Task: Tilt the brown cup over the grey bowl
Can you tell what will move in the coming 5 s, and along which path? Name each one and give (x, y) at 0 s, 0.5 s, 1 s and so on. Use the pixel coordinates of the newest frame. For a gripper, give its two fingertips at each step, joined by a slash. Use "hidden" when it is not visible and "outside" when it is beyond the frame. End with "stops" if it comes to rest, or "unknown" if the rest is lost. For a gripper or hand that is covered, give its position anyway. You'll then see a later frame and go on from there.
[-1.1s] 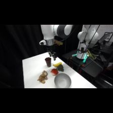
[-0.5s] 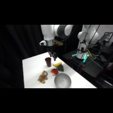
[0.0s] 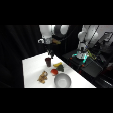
brown cup: (48, 62) (48, 62) (48, 62) (48, 62) (48, 62) (48, 61) (49, 58) (56, 61) (66, 65) (76, 70) (77, 69)
gripper: (49, 55)/(52, 58) (47, 56)/(49, 59) (47, 59)/(48, 63) (48, 60)/(49, 64) (48, 63)/(48, 63) (46, 61)/(46, 61) (48, 57)/(48, 57) (57, 61)/(58, 62) (68, 65)/(68, 65) (78, 68)/(79, 68) (78, 67)/(79, 67)

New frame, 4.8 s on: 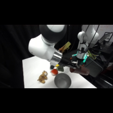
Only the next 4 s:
brown cup: (79, 70) (72, 69) (65, 67) (57, 64) (49, 61) (46, 60) (47, 62) (48, 63) (48, 63)
gripper: (80, 68)/(80, 68) (75, 67)/(76, 67) (65, 67)/(65, 67) (53, 61)/(54, 62) (46, 57)/(47, 57) (46, 61)/(46, 61) (47, 62)/(47, 63) (47, 63)/(47, 63) (47, 63)/(47, 64)

